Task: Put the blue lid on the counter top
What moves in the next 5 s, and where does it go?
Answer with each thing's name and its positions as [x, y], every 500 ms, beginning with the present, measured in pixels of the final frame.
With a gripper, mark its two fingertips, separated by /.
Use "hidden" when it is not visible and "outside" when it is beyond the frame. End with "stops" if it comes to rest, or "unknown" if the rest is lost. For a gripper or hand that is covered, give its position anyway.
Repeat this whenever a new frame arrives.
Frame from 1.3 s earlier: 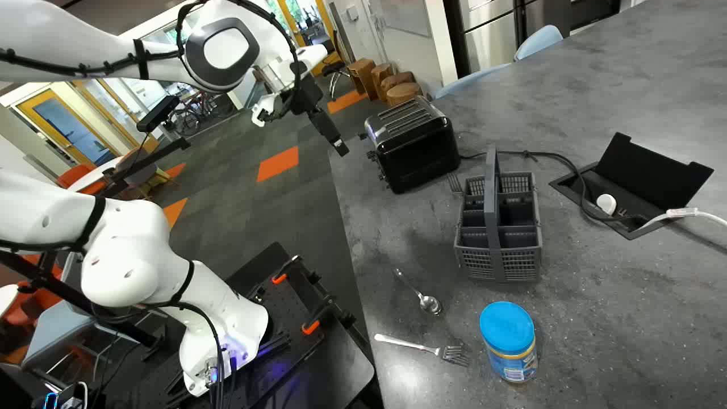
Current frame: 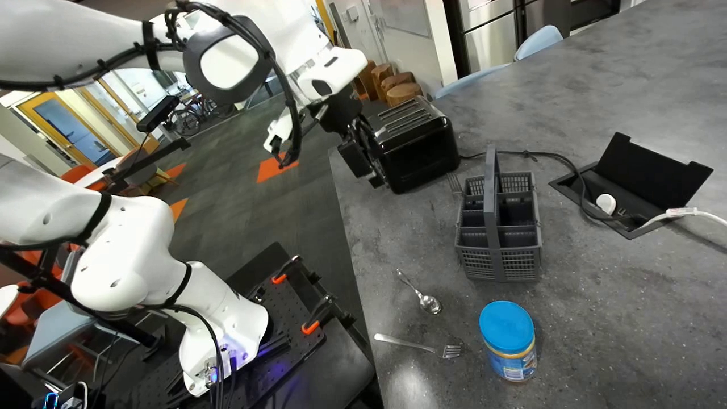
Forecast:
gripper: [380, 181]/[379, 156] [428, 230]/[431, 187] [439, 249]/[446, 205] [449, 272]/[459, 224] [475, 337]/[492, 277] [487, 354]/[503, 296] [493, 355]/[507, 300] [492, 350]/[505, 297] [491, 349]/[503, 296] [495, 351]/[505, 301] [497, 346]/[506, 304]

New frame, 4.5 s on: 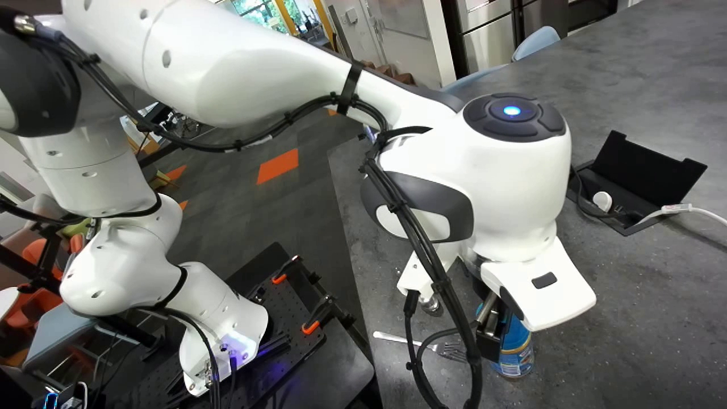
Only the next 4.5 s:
blue jar lid: [504, 324] [505, 325] [510, 322] [491, 280] [428, 241] [383, 226] [380, 225] [379, 224] [382, 228] [389, 236]
gripper: [494, 351]/[505, 300] [497, 346]/[506, 304] [503, 342]/[512, 297] [489, 305]/[492, 261] [431, 257]/[424, 226] [389, 236]/[377, 216] [381, 237]/[367, 219] [383, 225]/[368, 213] [393, 238]/[378, 228] [397, 233]/[377, 223]

